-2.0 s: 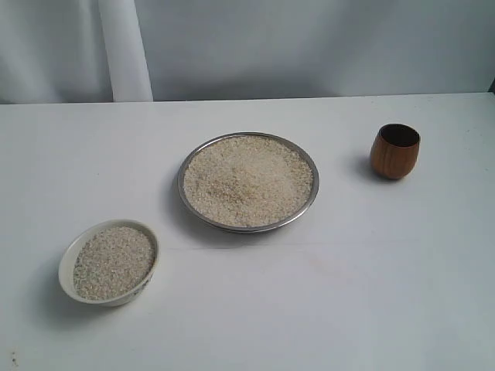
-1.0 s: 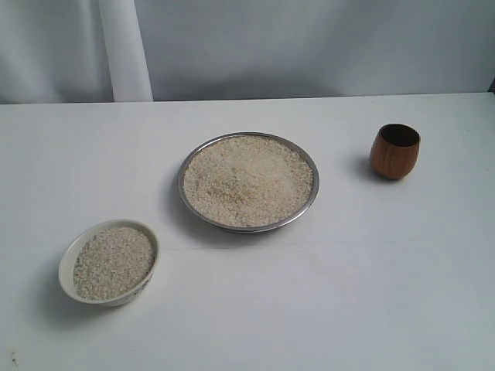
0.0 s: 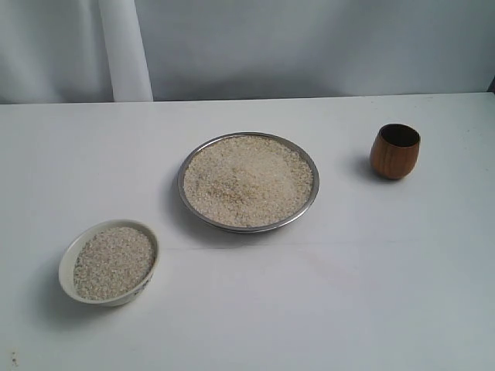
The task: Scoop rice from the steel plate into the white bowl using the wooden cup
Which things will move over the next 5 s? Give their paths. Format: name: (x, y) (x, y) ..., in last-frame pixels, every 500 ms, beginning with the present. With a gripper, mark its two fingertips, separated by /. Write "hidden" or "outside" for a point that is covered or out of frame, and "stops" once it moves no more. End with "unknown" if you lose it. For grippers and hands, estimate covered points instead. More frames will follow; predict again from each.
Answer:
robot's right gripper: outside outside outside outside outside (455, 56)/outside (458, 47)/outside (419, 116)/outside (382, 172)/(449, 157) (375, 183)/(439, 166) (374, 162)/(437, 147)

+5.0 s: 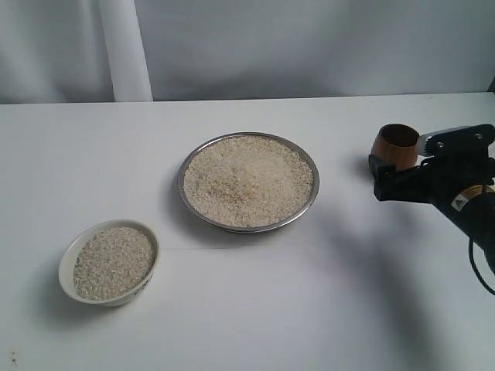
wooden cup: (395, 151) (395, 151) (395, 151) (395, 151) (392, 148) (391, 146) (389, 136) (370, 112) (312, 62) (310, 58) (284, 124)
robot's right gripper: (374, 160)/(437, 146) (371, 174)/(432, 161) (357, 160)/(412, 147) (360, 145)/(416, 135) (357, 149)/(410, 141) (364, 147)/(403, 141) (365, 148)/(404, 142) (346, 129)/(384, 110) (292, 81)/(323, 40) (313, 87)/(319, 35) (317, 132)/(298, 91)

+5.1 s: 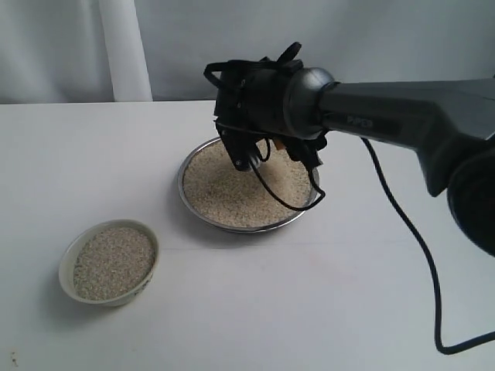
wooden cup: (278, 138) (278, 158) (275, 168) hidden (263, 169) (260, 167) (257, 164) (258, 124) (242, 88) (200, 84) (160, 133)
robot's right gripper: (314, 139)/(293, 99) (315, 160)/(292, 123) (305, 175)/(283, 140) (289, 189)/(272, 152) (269, 198)/(266, 158) (249, 196)/(257, 158) (248, 191)/(267, 157) (248, 165)/(275, 134) (240, 101)/(275, 70) (185, 98)/(224, 64) (141, 147)/(168, 96)

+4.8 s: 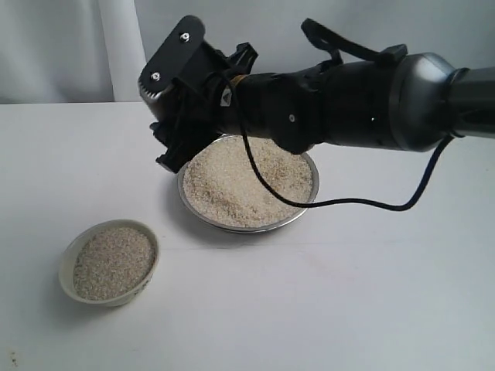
wooden cup: (175, 114) (137, 160) hidden hidden hidden (135, 185) (127, 203) (126, 189) (116, 182) (108, 161) (185, 110)
robot's right gripper: (159, 126)/(192, 82) (120, 182)/(139, 129) (143, 216)/(133, 163) (151, 216)/(126, 167) (149, 209)/(115, 164) (155, 204)/(117, 163) (144, 214)/(99, 181) (146, 195)/(95, 167) (136, 184)/(80, 161) (136, 200)/(94, 159) (196, 114)/(197, 52)

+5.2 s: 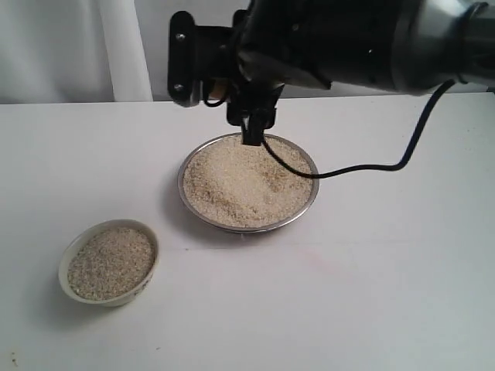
wooden cup: (237, 82) (272, 115) hidden (273, 130) hidden hidden hidden (254, 165) hidden (232, 158) (227, 152)
robot's right gripper: (246, 106)/(251, 49) (303, 124)/(301, 75) (317, 139)/(300, 98) (295, 130)/(277, 93) (279, 155)/(258, 121) (270, 174)/(253, 138) (266, 185)/(249, 148) (256, 194)/(242, 157) (244, 199)/(241, 160) (227, 201)/(234, 163) (230, 196)/(245, 162)

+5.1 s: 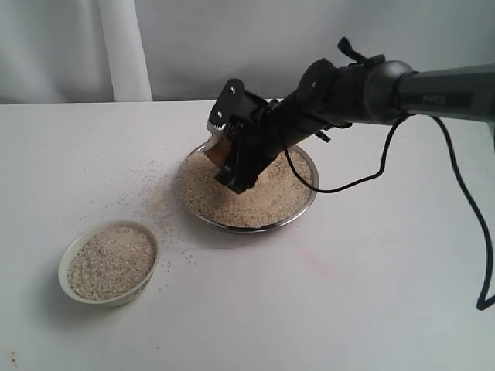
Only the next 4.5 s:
wooden cup: (227, 151) (182, 88) (115, 146) (111, 189) hidden hidden hidden (123, 191) (119, 187) (118, 181)
robot's right gripper: (223, 181)/(239, 146) (166, 127)/(188, 87) (88, 179)/(94, 119) (96, 229)/(87, 172) (130, 231)/(108, 180) (152, 218)/(117, 174) (159, 209)/(120, 169) (153, 205)/(108, 169) (147, 194)/(96, 162) (139, 188)/(83, 162)

